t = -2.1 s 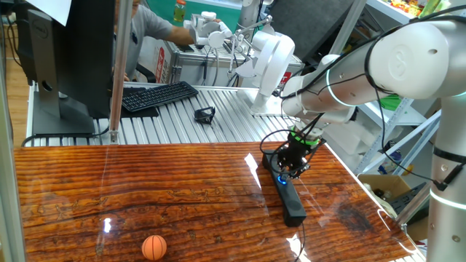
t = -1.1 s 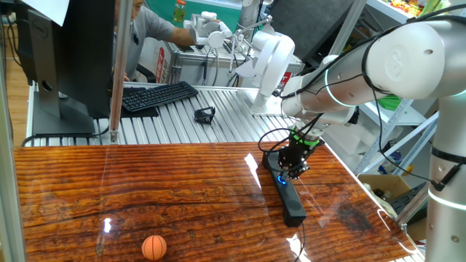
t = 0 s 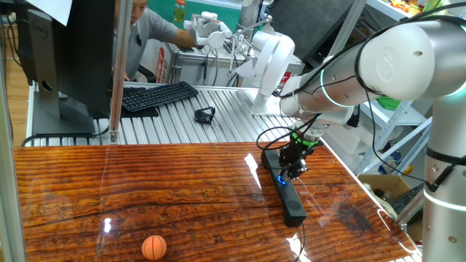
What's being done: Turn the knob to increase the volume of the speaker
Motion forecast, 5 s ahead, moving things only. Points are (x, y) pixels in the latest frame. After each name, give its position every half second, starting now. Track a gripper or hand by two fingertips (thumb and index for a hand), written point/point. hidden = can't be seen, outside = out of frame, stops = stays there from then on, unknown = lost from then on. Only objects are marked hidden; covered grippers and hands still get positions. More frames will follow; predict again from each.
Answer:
human hand on the right: (199, 36)/(204, 31) (200, 36)/(205, 31) (201, 37)/(205, 32) (202, 37)/(206, 32) (203, 38)/(208, 33) (205, 39)/(209, 34) (206, 39)/(211, 34) (208, 39)/(213, 35) (209, 40)/(214, 35) stops

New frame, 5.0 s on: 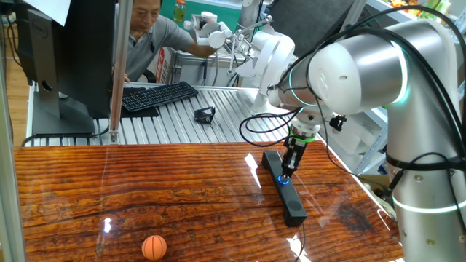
human hand on the left: (127, 77)/(130, 82) (127, 77)/(130, 82) (127, 77)/(130, 82) (127, 77)/(130, 82) (127, 77)/(130, 82) (127, 77)/(130, 82) (127, 77)/(130, 82) (127, 77)/(130, 82) (127, 77)/(130, 82) (133, 74)/(136, 79) (148, 65)/(151, 74)
human hand on the right: (211, 40)/(217, 36) (212, 40)/(218, 37) (213, 41)/(220, 37) (214, 41)/(221, 37) (214, 41)/(220, 37) (213, 41)/(220, 37) (212, 41)/(219, 37) (209, 40)/(216, 36) (203, 38)/(209, 33) (197, 37)/(202, 32) (191, 38)/(196, 31)
gripper: (284, 175)/(283, 179) (284, 175)/(283, 179) (284, 175)/(283, 179) (284, 175)/(283, 179) (284, 175)/(283, 179) (284, 175)/(283, 179) (285, 173)/(283, 181) (282, 171)/(283, 182) (277, 170)/(282, 181) (272, 169)/(282, 180) (269, 169)/(282, 180)

